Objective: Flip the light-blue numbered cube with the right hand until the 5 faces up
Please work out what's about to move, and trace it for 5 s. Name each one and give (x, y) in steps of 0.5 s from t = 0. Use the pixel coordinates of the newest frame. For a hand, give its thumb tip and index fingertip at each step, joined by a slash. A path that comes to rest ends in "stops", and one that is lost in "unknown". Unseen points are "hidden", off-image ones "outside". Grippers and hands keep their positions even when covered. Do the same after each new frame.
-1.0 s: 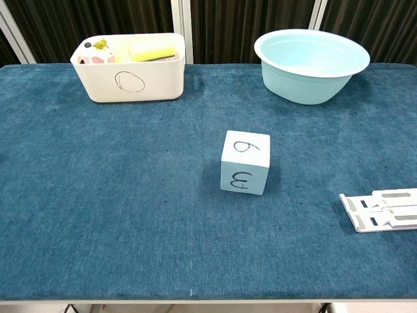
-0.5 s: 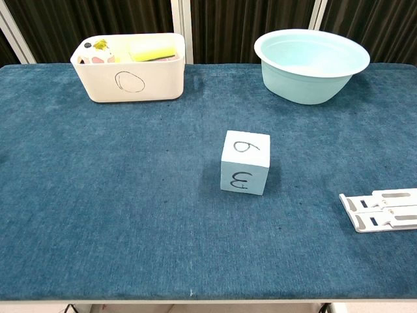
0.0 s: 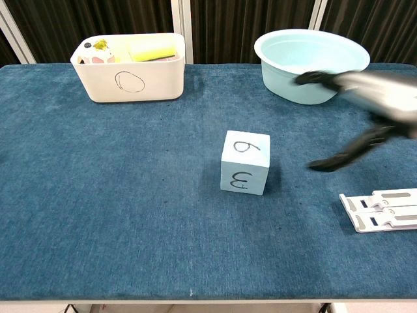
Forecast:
light-blue numbered cube: (245, 162) (245, 162) (245, 162) (230, 143) (240, 125) (250, 130) (268, 138) (276, 142) (278, 143) (278, 143) (268, 136)
right robot hand: (309, 166)/(294, 81) (238, 176)/(231, 103) (225, 177)/(225, 136) (210, 150)/(210, 121) (228, 123)/(226, 99) (242, 132)/(236, 104) (262, 144)/(255, 84) (291, 145)/(275, 79) (305, 149)/(293, 88) (271, 157)/(267, 116) (255, 143)/(260, 111)

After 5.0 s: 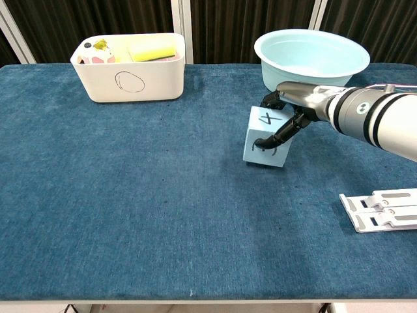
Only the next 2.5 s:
light-blue numbered cube: (268, 136) (263, 107) (266, 123) (279, 132) (293, 137) (291, 138)
right robot hand: (255, 143)/(260, 111) (256, 108)/(263, 82) (263, 125)/(269, 98) (275, 136)/(278, 100) (309, 138)/(306, 81) (340, 130)/(336, 65)

